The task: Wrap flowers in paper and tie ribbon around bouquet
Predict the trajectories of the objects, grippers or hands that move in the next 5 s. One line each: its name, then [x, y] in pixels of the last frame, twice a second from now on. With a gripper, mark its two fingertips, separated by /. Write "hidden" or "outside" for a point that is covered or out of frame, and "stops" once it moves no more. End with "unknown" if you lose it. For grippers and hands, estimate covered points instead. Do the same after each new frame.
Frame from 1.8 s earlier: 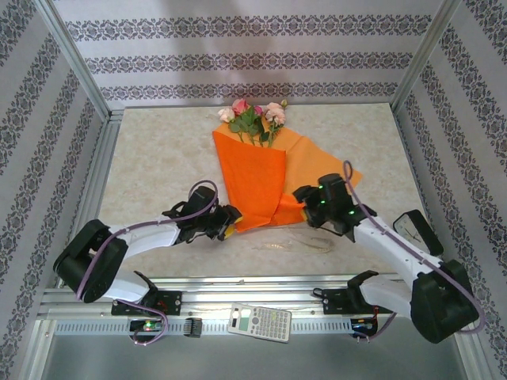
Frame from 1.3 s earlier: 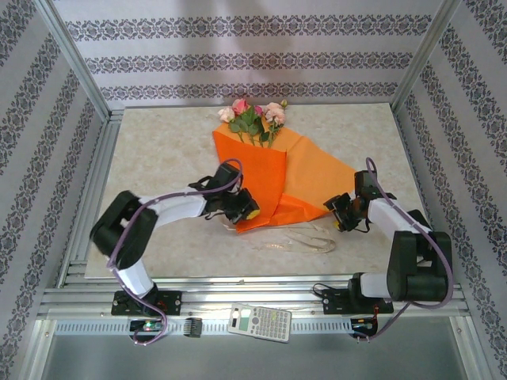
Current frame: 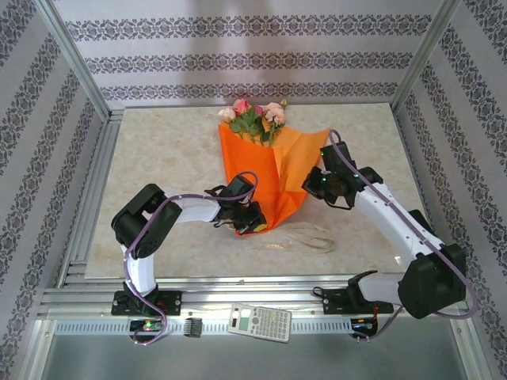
orange wrapping paper: [267, 171] [252, 170] [245, 170] [244, 171] [240, 168] [239, 169] [238, 173] [237, 175] [235, 178] [233, 181] [229, 183]
pink flower bouquet: [253, 130] [251, 128] [249, 127] [249, 127] [245, 126] [243, 128] [241, 131] [240, 132] [238, 134] [236, 135] [230, 137]
robot's left gripper: [264, 227]/[265, 226] [264, 226]/[264, 226] [254, 216]/[255, 215] [228, 220]/[228, 220] [232, 222]/[232, 222] [218, 207]/[222, 200] [212, 195]/[220, 185] [214, 201]/[214, 201] [210, 204]/[210, 204] [209, 205]/[209, 205] [206, 202]/[206, 202]
robot's right gripper: [308, 188]/[308, 188] [257, 184]/[257, 184] [242, 184]/[242, 184] [238, 184]/[238, 184] [220, 191]/[220, 191] [218, 199]/[218, 199] [216, 204]/[217, 204] [221, 203]/[231, 208] [255, 214]/[265, 220] [250, 224]/[258, 228] [245, 217]/[254, 223]

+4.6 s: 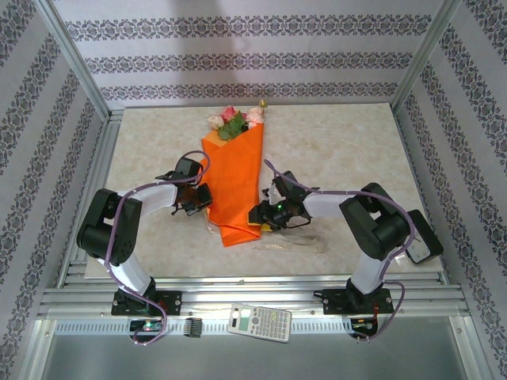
orange wrapping paper: [233, 181] [228, 183] [225, 185] [222, 186] [222, 186] [223, 186] [221, 187] [219, 189] [216, 190] [213, 191] [208, 190]
pink flower bouquet: [236, 135] [228, 138] [223, 140] [222, 140] [229, 139] [231, 139] [231, 139] stops
sheer beige ribbon: [284, 238] [281, 238] [280, 238] [280, 238] [280, 238] [280, 238] [279, 239] [278, 240] [275, 239] [273, 239] [271, 240]
robot's left gripper: [209, 204]/[209, 204] [205, 206]/[205, 206] [202, 213]/[202, 213] [203, 211]/[203, 211] [202, 223]/[210, 209] [221, 231]/[225, 212] [224, 228]/[224, 228] [219, 227]/[219, 227] [218, 219]/[218, 219] [211, 229]/[211, 229] [207, 232]/[207, 232]
robot's right gripper: [249, 223]/[257, 227] [243, 216]/[253, 222] [245, 220]/[254, 225] [243, 223]/[247, 225] [245, 224]/[246, 224] [243, 225]/[243, 225] [241, 224]/[246, 227] [240, 221]/[248, 225] [238, 193]/[245, 196] [231, 172]/[239, 176] [221, 179]/[230, 182]

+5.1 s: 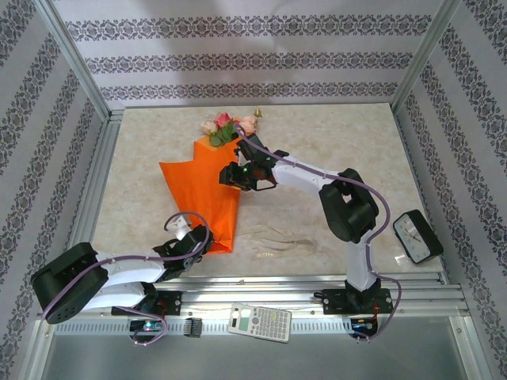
orange wrapping paper: [208, 190] [205, 190] [202, 190] [200, 189] [206, 188] [223, 185] [241, 183] [240, 185] [237, 183] stops
pink flower bouquet: [228, 142] [225, 142] [218, 142] [212, 142] [219, 141] [242, 140] [265, 139] [268, 140] [265, 138] [260, 137] [259, 137]
robot's left gripper: [207, 231]/[207, 231] [204, 234]/[204, 234] [203, 234]/[203, 234] [202, 234]/[202, 234] [202, 234]/[202, 234] [207, 234]/[207, 234] [236, 224]/[236, 224] [230, 227]/[230, 227] stops
robot's right gripper: [222, 182]/[231, 185] [227, 189]/[236, 192] [232, 187]/[241, 191] [225, 186]/[233, 192] [219, 190]/[224, 193] [238, 192]/[238, 193] [270, 189]/[277, 193] [270, 185]/[280, 191] [268, 179]/[276, 184] [272, 175]/[272, 175] [273, 164]/[281, 169]

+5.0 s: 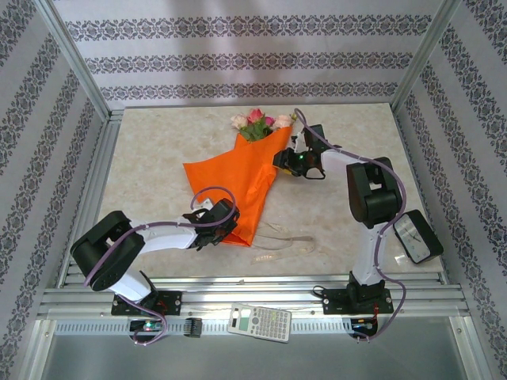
orange wrapping paper: [236, 180] [235, 180] [235, 180] [235, 180] [235, 180] [236, 180] [240, 178] [246, 174] [250, 174] stops
pink flower bouquet: [259, 137] [258, 137] [254, 135] [250, 135] [249, 135] [250, 135] [254, 133] [261, 131] [267, 131] stops
robot's left gripper: [227, 225]/[227, 225] [227, 226]/[227, 226] [228, 226]/[228, 226] [228, 226]/[228, 226] [226, 230]/[226, 230] [229, 228]/[229, 227] [231, 224]/[231, 224] [240, 219]/[240, 219] [241, 218]/[241, 218] [239, 218]/[240, 218] [242, 209]/[250, 204]
robot's right gripper: [273, 164]/[281, 169] [276, 160]/[277, 161] [279, 143]/[279, 143] [278, 139]/[278, 139] [279, 158]/[287, 166] [259, 192]/[267, 200] [264, 192]/[264, 192] [260, 196]/[268, 202] [260, 204]/[268, 211] [265, 214]/[274, 220] [278, 193]/[286, 200]

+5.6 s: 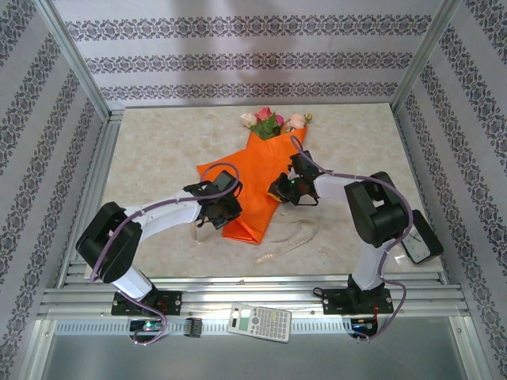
orange wrapping paper: [250, 180] [247, 179] [247, 177] [248, 173] [249, 171] stops
pink flower bouquet: [272, 135] [271, 135] [278, 136] [282, 134] [277, 131] [253, 126] stops
sheer beige ribbon: [270, 231] [270, 231] [267, 232] [268, 232] [272, 230] [275, 224] [275, 224] [274, 224] [263, 224] [250, 222] [250, 222]
robot's left gripper: [234, 216]/[235, 216] [252, 196]/[253, 195] [268, 223]/[268, 223] [256, 215]/[258, 213] [228, 211]/[229, 210] [242, 217]/[246, 212] [215, 217]/[224, 208] [205, 243]/[215, 232] [194, 214]/[194, 214] [175, 215]/[175, 215] [177, 219]/[177, 219]
robot's right gripper: [269, 193]/[271, 195] [265, 194]/[267, 196] [264, 194]/[266, 196] [263, 193]/[264, 194] [264, 188]/[266, 190] [265, 174]/[270, 178] [271, 160]/[278, 165] [250, 187]/[256, 190] [254, 186]/[259, 189] [254, 181]/[261, 186] [283, 188]/[293, 197]

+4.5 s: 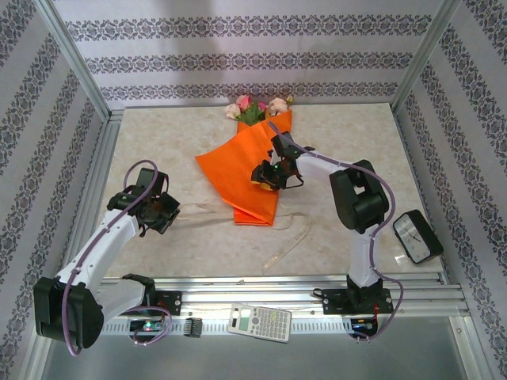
sheer beige ribbon: [250, 222] [250, 222] [252, 221] [256, 217] [259, 212] [260, 216] [261, 218] [261, 218] [261, 218] [260, 216] [258, 215]
robot's left gripper: [175, 215]/[175, 215] [177, 219]/[177, 219] [177, 220]/[177, 220] [172, 219]/[172, 219] [166, 225]/[170, 220] [192, 213]/[199, 207] [204, 215]/[216, 215] [216, 224]/[227, 225] [216, 227]/[221, 228] [209, 220]/[209, 220] [176, 203]/[176, 203]
robot's right gripper: [254, 181]/[262, 186] [283, 189]/[293, 199] [297, 205]/[303, 217] [314, 190]/[314, 190] [316, 189]/[316, 189] [314, 188]/[315, 188] stops

